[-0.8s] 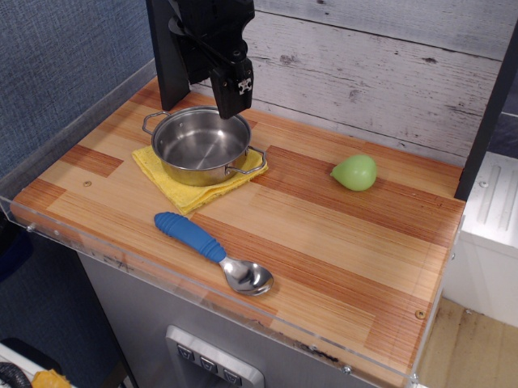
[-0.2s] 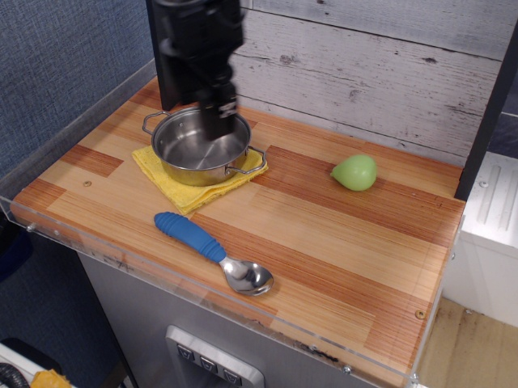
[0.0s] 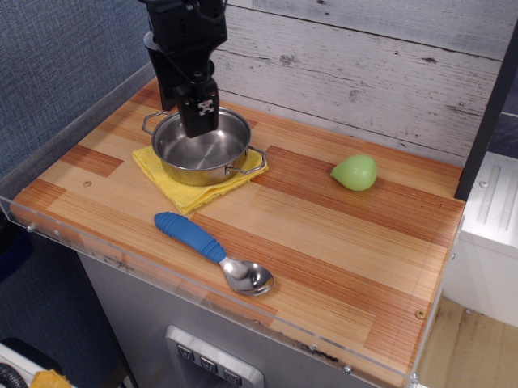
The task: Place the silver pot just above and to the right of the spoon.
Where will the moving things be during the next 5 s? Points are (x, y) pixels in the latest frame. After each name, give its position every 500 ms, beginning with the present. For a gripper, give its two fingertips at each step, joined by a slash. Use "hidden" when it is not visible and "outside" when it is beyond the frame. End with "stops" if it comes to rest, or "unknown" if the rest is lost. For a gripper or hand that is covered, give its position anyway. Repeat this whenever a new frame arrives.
silver pot: (202, 146) (202, 146) (202, 146) (202, 146) (202, 146) (202, 147) (199, 140) (194, 121) (189, 103) (214, 113) (263, 157)
black robot gripper: (201, 133)/(178, 103) (175, 147)/(170, 114) (168, 167)/(178, 129) (178, 190)/(192, 150) (183, 203)/(199, 162) (195, 194)/(202, 170) (201, 180)/(203, 167) (199, 159)/(201, 145) (197, 138)/(198, 124) (223, 155)/(223, 140) (276, 214)/(275, 196)

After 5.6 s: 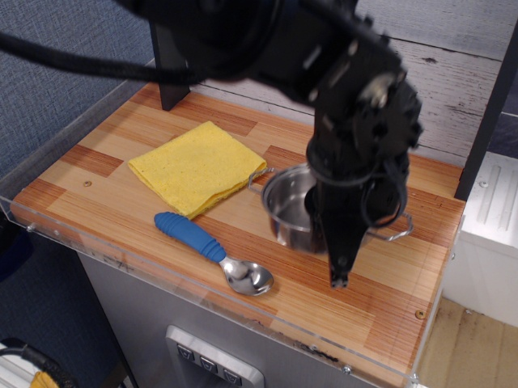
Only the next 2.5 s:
silver pot: (323, 210) (323, 219) (323, 228) stops
black robot gripper: (339, 285)/(337, 263) (339, 301)/(337, 274) (338, 316)/(337, 286) (333, 315)/(330, 271) (335, 269)/(326, 225) (332, 209)/(319, 171)

